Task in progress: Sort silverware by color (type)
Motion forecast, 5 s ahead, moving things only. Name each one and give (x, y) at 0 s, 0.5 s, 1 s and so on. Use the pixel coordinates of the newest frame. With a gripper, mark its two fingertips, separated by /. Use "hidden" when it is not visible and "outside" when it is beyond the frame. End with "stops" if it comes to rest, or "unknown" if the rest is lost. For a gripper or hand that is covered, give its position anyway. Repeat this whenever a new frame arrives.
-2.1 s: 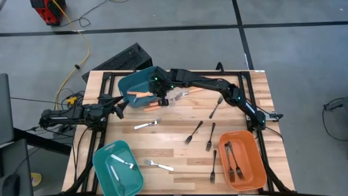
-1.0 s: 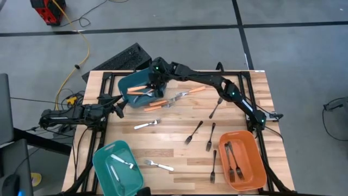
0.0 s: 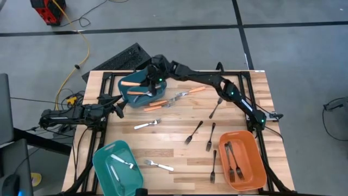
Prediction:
orange-handled fork: (138, 84) (144, 87) (176, 92) (196, 89) (188, 87) (160, 87) (143, 89) (142, 84) (144, 83) (144, 85) (146, 89)
right gripper: (140, 83)/(140, 85) (147, 86)/(147, 88) (176, 91)/(177, 93) (197, 87)/(197, 90) (189, 85)/(188, 88) (162, 86)/(160, 89) (145, 88)/(144, 90) (144, 84)/(143, 86) (146, 83)/(144, 86) stops

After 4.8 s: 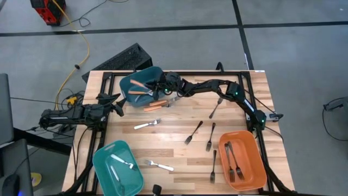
orange-handled fork: (145, 86) (148, 94) stops
right gripper: (146, 82)/(144, 85) (146, 79)/(144, 84) (155, 70)/(155, 77) (185, 68)/(186, 75) (203, 84)/(203, 89) (212, 100)/(210, 104) (211, 108)/(210, 113) (211, 111)/(210, 117) (211, 110)/(211, 116) (210, 109)/(213, 115) (210, 108)/(215, 114)

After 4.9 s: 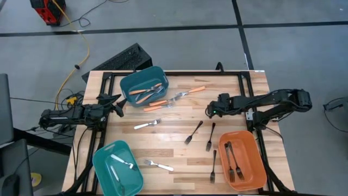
black fork: (216, 107) (216, 107) hidden hidden hidden hidden (209, 105) (202, 101) (193, 95) (184, 90) (179, 92)
right gripper: (210, 108)/(215, 114) (210, 108)/(216, 113) (210, 109)/(217, 112) (211, 110)/(216, 111) (212, 110)/(215, 111) (211, 109)/(213, 110) (209, 108)/(211, 108) (202, 103)/(204, 103) (191, 95)/(192, 95) (182, 85)/(181, 87) (176, 88)/(175, 90)

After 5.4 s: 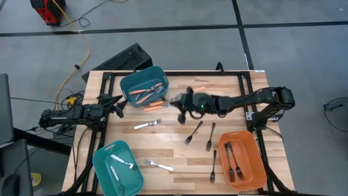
black fork: (175, 104) (175, 123) (179, 135) (192, 145) (215, 143) (230, 144) (237, 146) (238, 151) (237, 155) (235, 158) (233, 159)
right gripper: (170, 102)/(170, 104) (171, 120)/(170, 123) (176, 133)/(176, 135) (191, 143)/(190, 145) (214, 141)/(213, 144) (228, 141)/(227, 143) (234, 142)/(232, 144) (235, 147)/(234, 148) (236, 151)/(234, 152) (236, 155)/(233, 155) (235, 156)/(232, 156)

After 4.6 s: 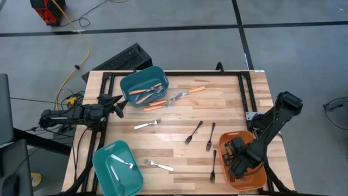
right gripper: (235, 155)/(233, 155) (235, 156)/(232, 156) (236, 157)/(231, 155) (237, 157)/(230, 155) (237, 157)/(229, 154) (233, 155)/(225, 152) (220, 156)/(213, 152) (211, 159)/(204, 156) (215, 161)/(207, 160) (217, 162)/(210, 163) (218, 162)/(210, 163)

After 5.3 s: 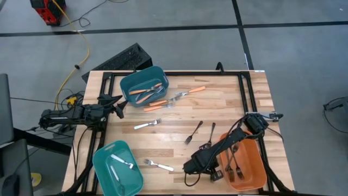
black fork: (214, 167) (214, 167) (214, 167) (214, 167) (215, 168) (216, 169) (211, 164) (200, 154) (194, 147) stops
black fork: (194, 133) (194, 133) (194, 133) (194, 133) (194, 133) (194, 133) (194, 133) hidden (187, 122) stops
black fork: (211, 137) (211, 137) (211, 137) (211, 137) (211, 137) (211, 137) (211, 137) hidden (193, 121) stops
right gripper: (217, 162)/(209, 163) (217, 162)/(210, 163) (215, 164)/(213, 164) (215, 164)/(213, 165) (216, 166)/(214, 167) (217, 167)/(215, 168) (212, 162)/(209, 163) (200, 149)/(198, 150) (188, 134)/(184, 136) (190, 124)/(184, 126) (201, 118)/(196, 118)

